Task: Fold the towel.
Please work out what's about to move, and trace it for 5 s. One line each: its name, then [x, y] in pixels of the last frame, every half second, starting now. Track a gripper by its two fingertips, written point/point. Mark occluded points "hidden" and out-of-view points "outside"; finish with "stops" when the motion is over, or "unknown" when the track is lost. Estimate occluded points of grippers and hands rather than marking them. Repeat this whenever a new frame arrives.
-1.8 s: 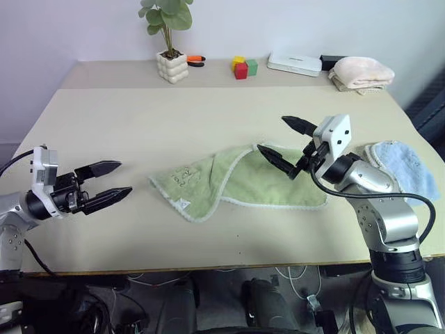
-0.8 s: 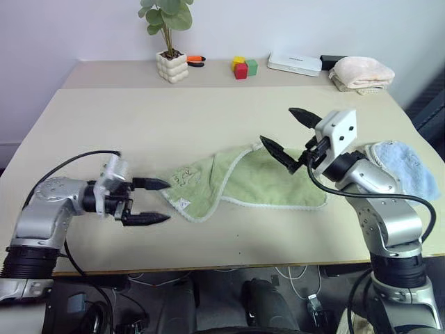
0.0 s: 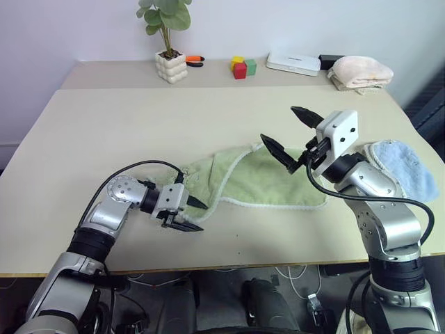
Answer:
green towel: [242, 181] [248, 179] [246, 179] [243, 179] [238, 177] [232, 173] [226, 169] [218, 110] [213, 122] [216, 159] [222, 165]
left gripper: [208, 208]/[204, 230] [183, 189]/[182, 197] [160, 193]/[161, 196] [151, 202]/[151, 205] [144, 188]/[145, 190] [134, 163]/[135, 165] [124, 138]/[126, 141] [115, 76]/[117, 78] [124, 103]/[126, 106] [138, 157]/[140, 160] [140, 166]/[141, 168]
right gripper: [291, 107]/[260, 134] [304, 114]/[274, 137] [306, 122]/[282, 138] [296, 130]/[279, 144] [290, 129]/[278, 142] [290, 124]/[283, 132] [290, 120]/[288, 122] [310, 66]/[307, 69] [309, 94]/[306, 97] [298, 146]/[294, 156] [300, 157]/[292, 184]

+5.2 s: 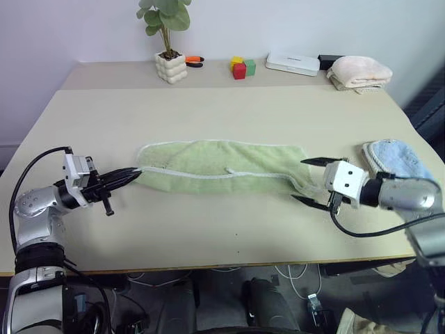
green towel: [224, 168] [224, 168] [224, 168] [221, 129] [214, 89] [218, 158] [220, 167] stops
left gripper: [140, 169]/[142, 172] [146, 166]/[147, 168] [144, 165]/[145, 168] [135, 91]/[137, 94] [106, 60]/[109, 64] [137, 166]/[138, 171] [138, 181]/[140, 196] [135, 182]/[140, 214] [145, 175]/[158, 204] [157, 189]/[159, 193] [153, 183]/[154, 185]
right gripper: [300, 161]/[291, 195] [298, 194]/[297, 197] [307, 195]/[307, 198] [308, 93]/[307, 97] [331, 65]/[329, 69] [304, 171]/[303, 174] [308, 185]/[307, 189] [305, 184]/[304, 188] stops

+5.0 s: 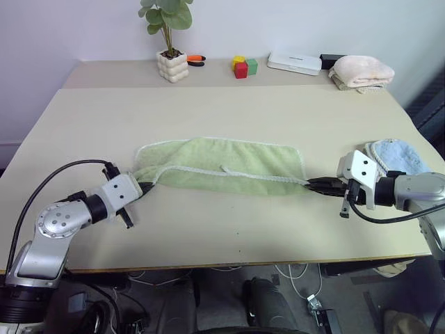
left gripper: [153, 183]/[154, 185] [143, 175]/[156, 199] [140, 172]/[152, 196] [149, 187]/[149, 189] [153, 168]/[154, 170] [160, 145]/[163, 147] [151, 155]/[157, 170] [142, 164]/[151, 194] [145, 180]/[150, 202] [148, 195]/[150, 200] [142, 194]/[143, 197]

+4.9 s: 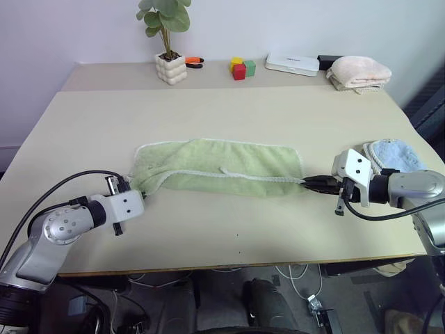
green towel: [217, 168] [215, 172] [217, 140] [245, 118] [251, 136] [276, 167] [280, 173] [280, 173] [280, 173] [279, 173] [268, 172]
left gripper: [145, 193]/[146, 196] [129, 198]/[130, 200] [123, 126]/[124, 129] [110, 99]/[110, 102] [125, 132]/[126, 135] [162, 139]/[162, 142] [192, 115]/[201, 136] [224, 118]/[238, 144] [235, 132]/[250, 157] [237, 142]/[242, 149] [222, 150]/[224, 153]
right gripper: [301, 180]/[300, 184] [308, 178]/[307, 182] [313, 113]/[312, 116] [314, 103]/[313, 107] [314, 166]/[312, 172] [347, 201]/[346, 206] [338, 206]/[337, 211] [328, 204]/[327, 209] [330, 205]/[329, 210] [332, 205]/[331, 210] [326, 196]/[326, 200]

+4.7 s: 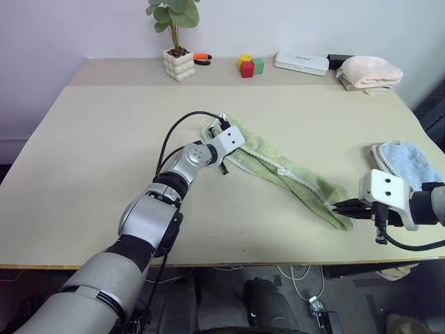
green towel: [278, 173] [261, 172] [243, 171] [239, 174] [237, 174] [237, 174] [238, 174] [238, 174] [238, 174] [234, 167] [228, 154]
left gripper: [236, 143]/[238, 146] [214, 155]/[215, 158] [191, 167]/[193, 170] [173, 169]/[180, 181] [147, 154]/[163, 181] [145, 144]/[160, 172] [152, 146]/[165, 175] [156, 148]/[168, 176] [158, 145]/[169, 174] [157, 132]/[166, 155] [154, 114]/[159, 125]
right gripper: [332, 205]/[332, 210] [323, 189]/[322, 194] [313, 173]/[312, 177] [310, 171]/[310, 175] [309, 171]/[309, 176] [309, 177]/[309, 181] [310, 180]/[310, 184] [312, 180]/[312, 184] [312, 180]/[312, 184] [310, 161]/[309, 165] [306, 131]/[305, 135]

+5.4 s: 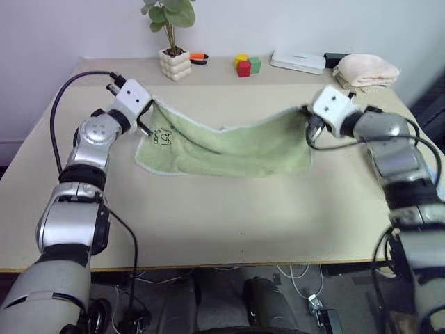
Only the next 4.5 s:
green towel: [222, 145] [204, 61] [211, 150] [207, 189] [212, 202] [218, 194] [217, 190] [215, 188] [213, 189] [210, 189]
left gripper: [151, 99]/[153, 102] [96, 38]/[98, 40] [122, 166]/[122, 170] [103, 228]/[104, 232] [104, 229]/[104, 233] [122, 185]/[123, 189] [129, 172]/[129, 176] [128, 171]/[128, 175] [127, 154]/[128, 176] [104, 143]/[116, 171]
right gripper: [302, 106]/[301, 110] [316, 68]/[314, 72] [300, 166]/[300, 170] [313, 203]/[313, 207] [324, 223]/[324, 228] [311, 185]/[311, 190] [306, 175]/[306, 179] [302, 170]/[301, 175] [302, 164]/[300, 180] [313, 136]/[300, 166]

